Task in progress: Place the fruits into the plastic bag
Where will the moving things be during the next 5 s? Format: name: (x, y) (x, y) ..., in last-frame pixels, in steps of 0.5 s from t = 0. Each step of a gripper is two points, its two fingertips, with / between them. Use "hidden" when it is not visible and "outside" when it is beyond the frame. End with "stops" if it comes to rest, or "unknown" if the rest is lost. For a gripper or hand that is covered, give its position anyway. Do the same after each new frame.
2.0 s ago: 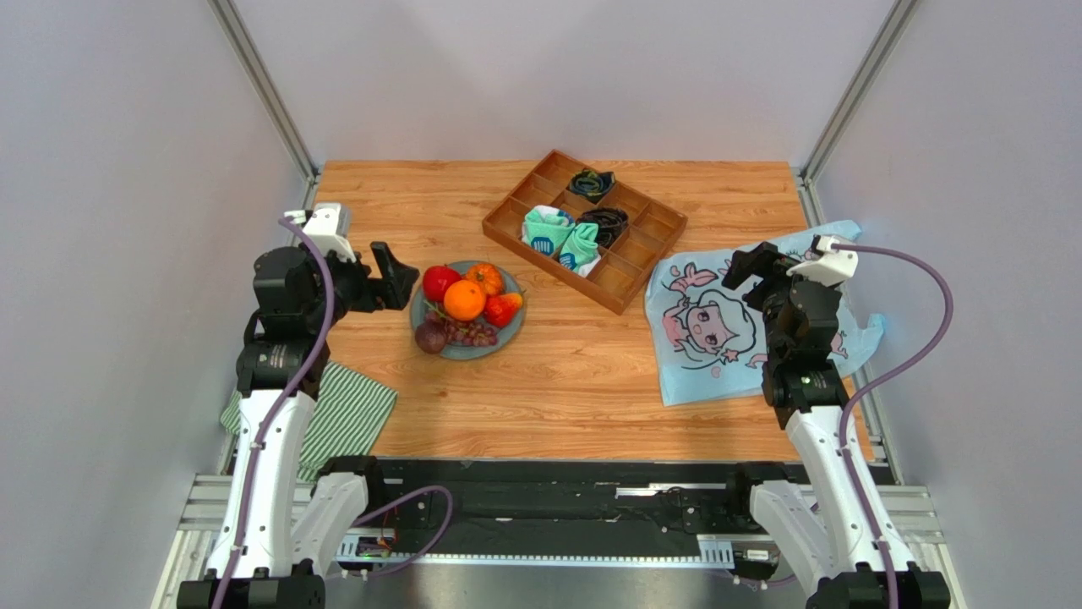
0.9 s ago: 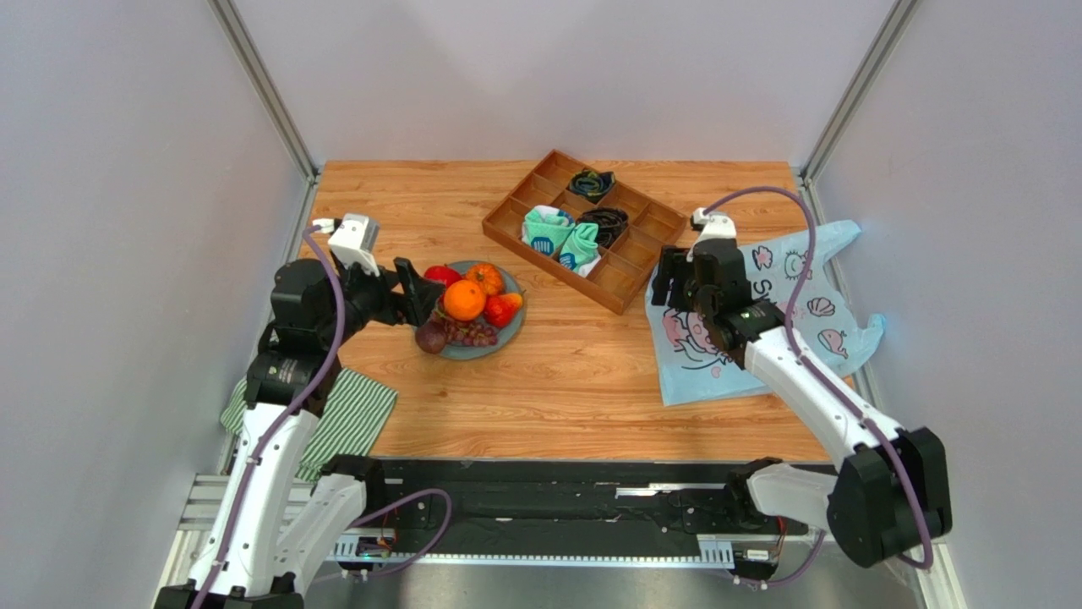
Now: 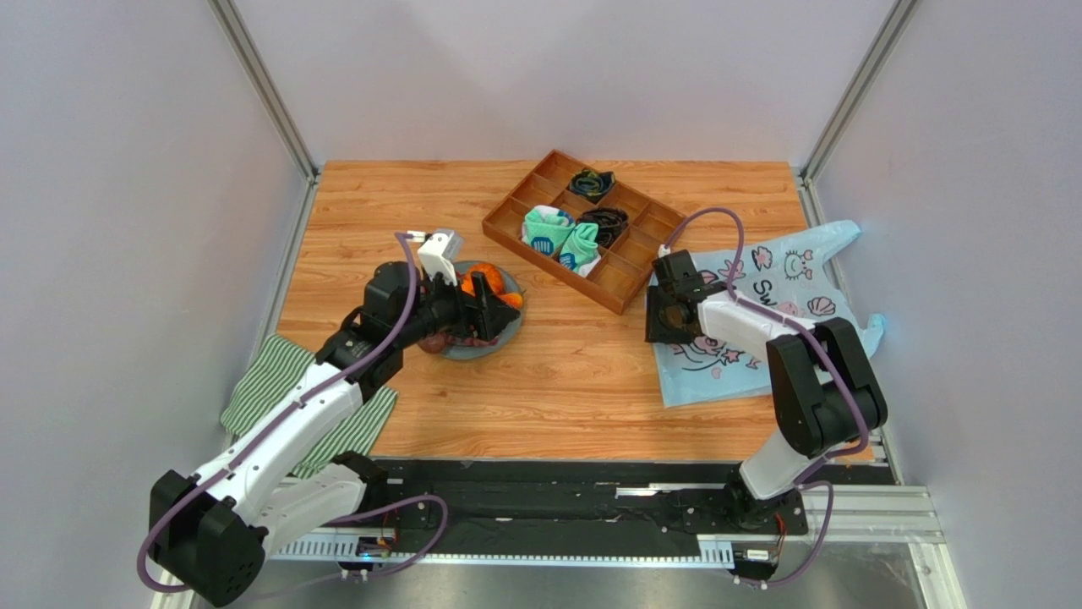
light blue printed plastic bag: (754, 320) (753, 320) (736, 321) (686, 340) (660, 344) (654, 337) stops
robot's left gripper: (486, 304)/(518, 312) (488, 306)/(520, 312) (518, 304)/(547, 306) (567, 319)/(592, 319) (586, 316)/(590, 316) (580, 308)/(580, 308) (572, 313)/(572, 313) (571, 315)/(571, 315) (572, 316)/(572, 316) (574, 311)/(574, 311) (572, 310)/(582, 314)
robot's right gripper: (651, 339)/(665, 340) (661, 334)/(661, 334) (653, 313)/(653, 313) (598, 334)/(598, 334) (579, 347)/(581, 346) (680, 279)/(723, 287) (700, 318)/(736, 335) (707, 326)/(743, 344) (712, 321)/(741, 336) (710, 325)/(729, 334) (724, 325)/(724, 325)

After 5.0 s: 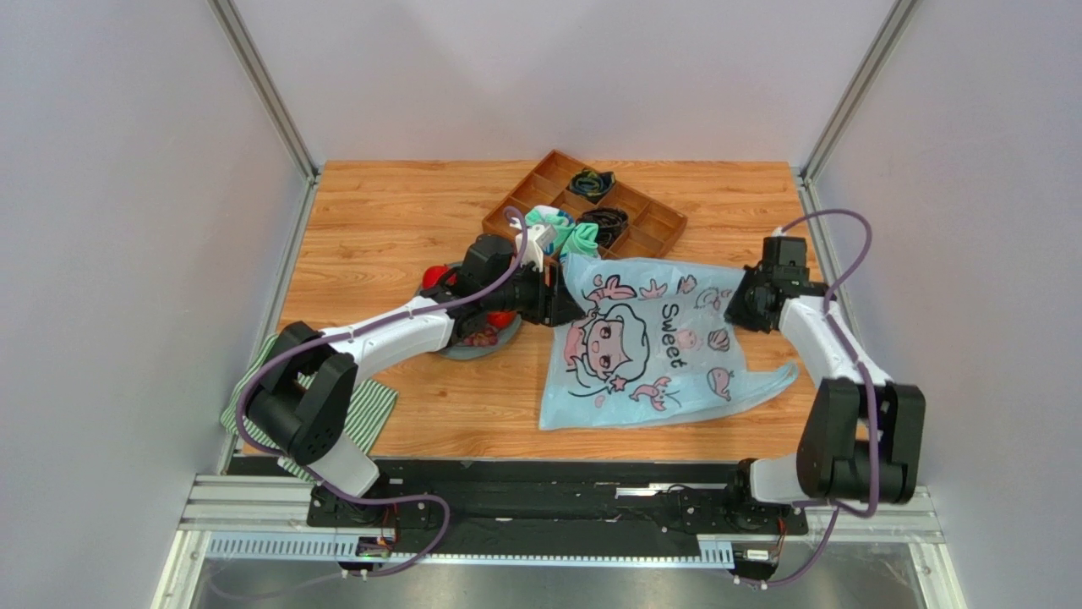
light blue printed plastic bag: (651, 342) (718, 285) (689, 274) (677, 278) (669, 284) (661, 300) (657, 320) (653, 327) (655, 329) (665, 325) (699, 270)
robot's left gripper: (569, 310)/(585, 315) (548, 279)/(580, 292) (535, 242)/(571, 258) (564, 190)/(597, 211) (613, 164)/(644, 188) (642, 205)/(642, 205) (625, 244)/(625, 244) (616, 245)/(616, 245) (615, 246)/(615, 246) (602, 217)/(606, 224) (577, 175)/(608, 212)
robot's right gripper: (728, 318)/(728, 318) (779, 197)/(779, 197) (680, 239)/(680, 239) (674, 259)/(674, 259) (667, 268)/(667, 268) (655, 274)/(684, 263) (647, 241)/(676, 223) (628, 279)/(653, 256) (619, 289)/(644, 267) (658, 260)/(658, 260) (741, 222)/(741, 222)

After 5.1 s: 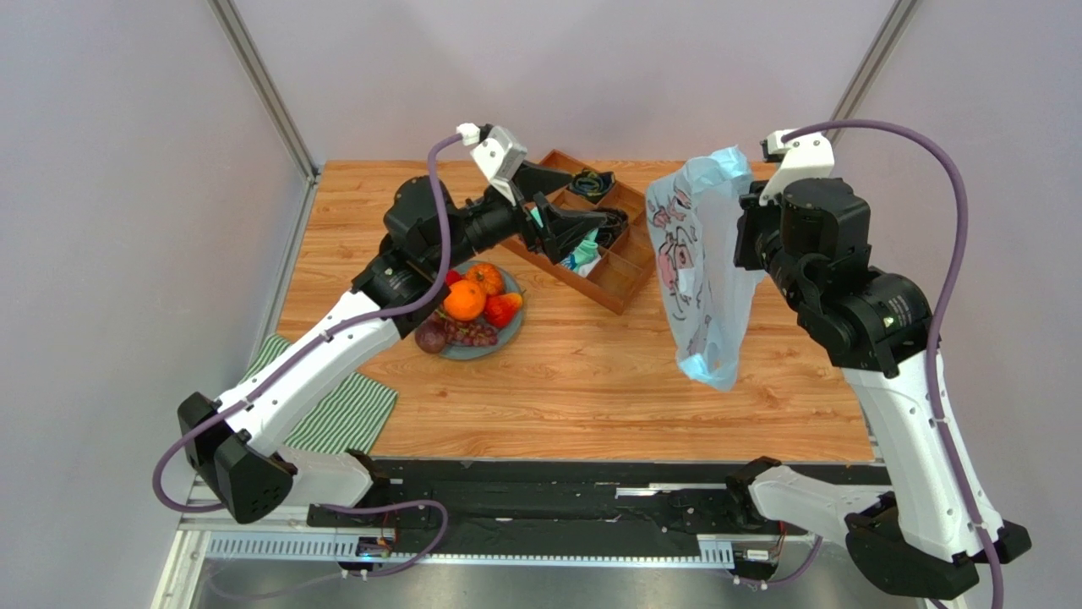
light blue printed plastic bag: (703, 264) (698, 291) (693, 294) (688, 294) (676, 293) (671, 300) (683, 318) (683, 313) stops
robot's left gripper: (573, 177)/(604, 213) (541, 249)/(570, 272) (607, 278)/(623, 296) (643, 291)/(655, 303) (606, 287)/(606, 287) (604, 290)/(608, 292) (531, 269)/(561, 283) (444, 286)/(485, 291) (443, 289)/(483, 292) stops
robot's right gripper: (741, 221)/(741, 221) (706, 236)/(706, 236) (689, 232)/(689, 232) (682, 234)/(682, 234) (731, 233)/(731, 233) (732, 238)/(732, 238) (720, 239)/(720, 239) (712, 238)/(712, 238) (708, 238)/(708, 238) stops

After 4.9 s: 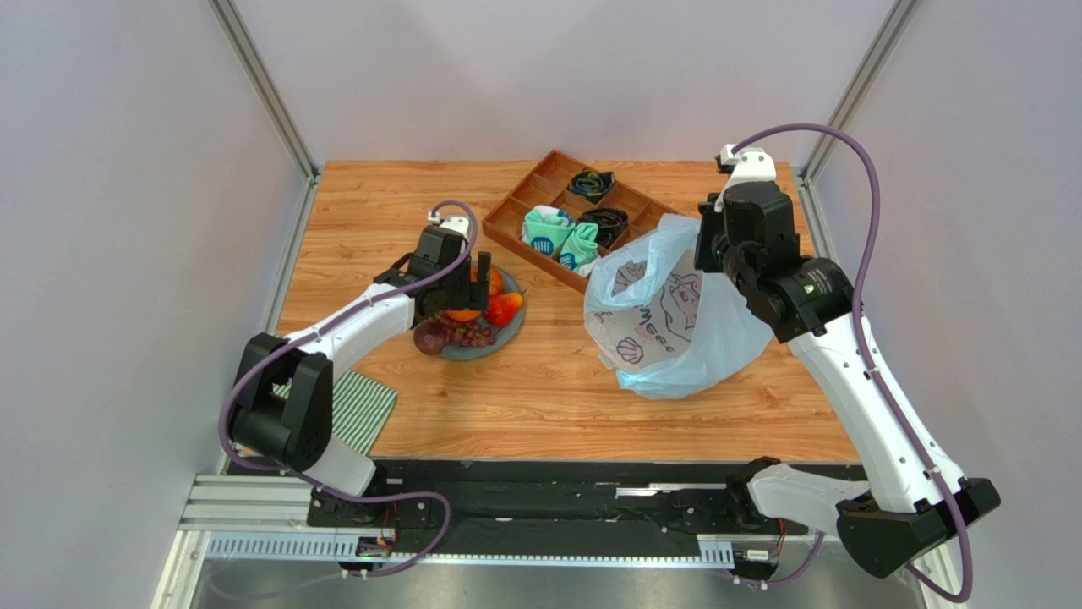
orange: (463, 299) (463, 299) (558, 286) (642, 329) (651, 312) hidden hidden (637, 345) stops
robot's left gripper: (444, 295)/(484, 297) (450, 294)/(483, 296) (543, 263)/(565, 296) (643, 314)/(655, 347) (655, 287)/(677, 315) (652, 294)/(678, 326) (656, 298)/(677, 334) (589, 283)/(616, 325) (425, 301)/(471, 298) (403, 321)/(447, 311) (409, 333)/(450, 321)

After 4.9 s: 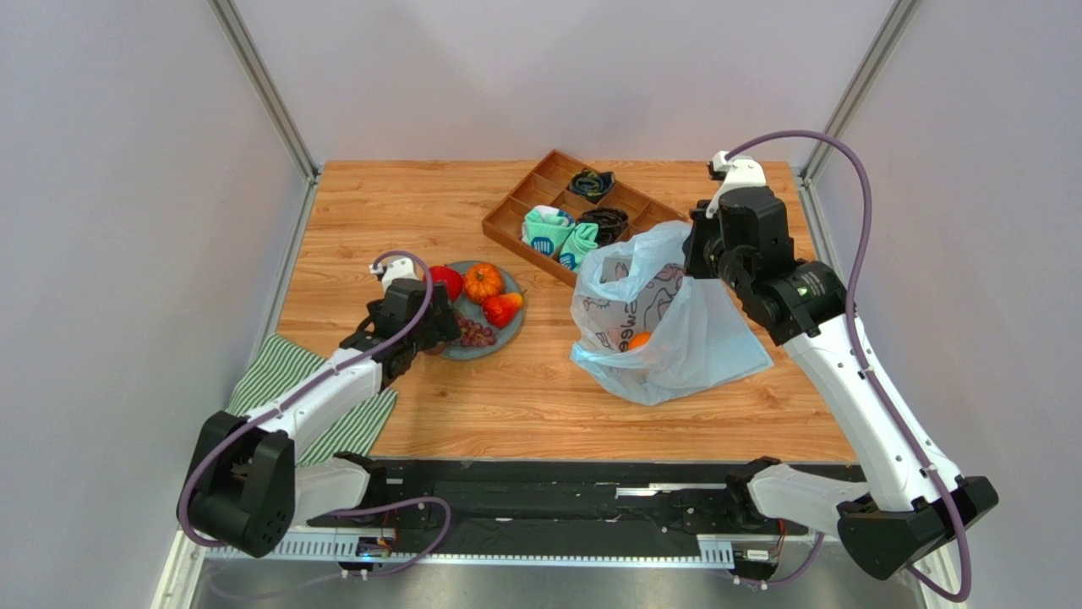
dark purple round fruit: (431, 337) hidden hidden (460, 313) (534, 307) (607, 306) hidden hidden hidden hidden hidden
robot's left gripper: (408, 333)/(450, 321) (410, 339)/(447, 326) (414, 338)/(441, 329) (430, 315)/(457, 310) (543, 293)/(564, 303) (606, 311)/(625, 325) (637, 313)/(656, 326) (632, 311)/(660, 330) (634, 310)/(658, 333) (593, 299)/(620, 331) (506, 270)/(544, 287)

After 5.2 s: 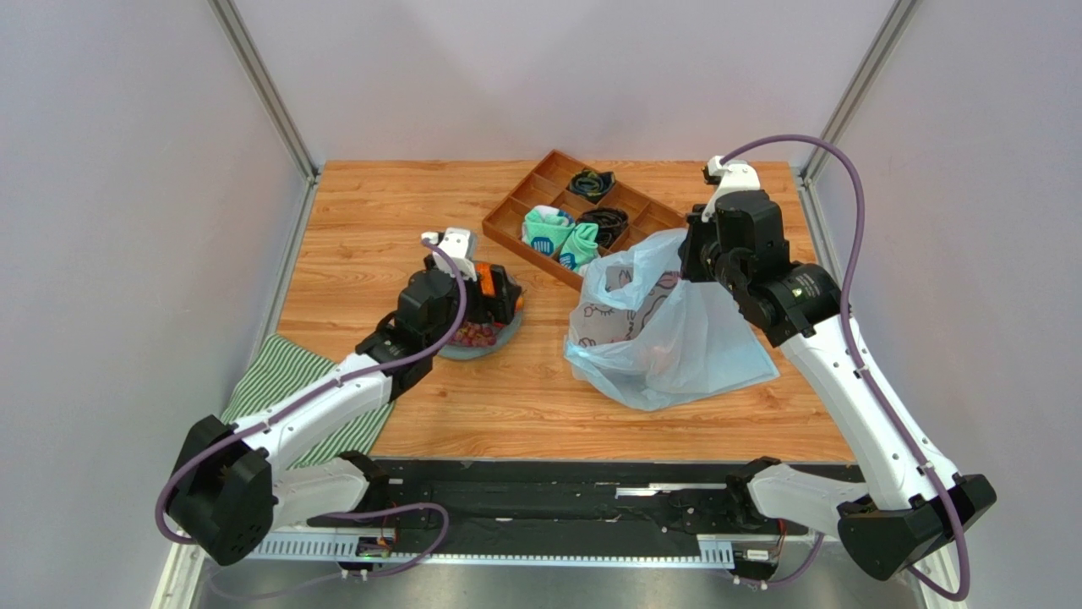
bunch of red grapes: (465, 330) (465, 330) (465, 330) (465, 330) (465, 330) (465, 332) (459, 333) (494, 332) (555, 326) (596, 334) (614, 342)
robot's left gripper: (476, 279)/(517, 286) (433, 310)/(461, 305) (438, 317)/(459, 313) (443, 317)/(456, 314) (446, 317)/(451, 316) (444, 317)/(447, 316) (435, 319)/(437, 319) (469, 306)/(470, 307) (561, 306)/(562, 307) (598, 317)/(599, 318) (621, 337)/(622, 338)

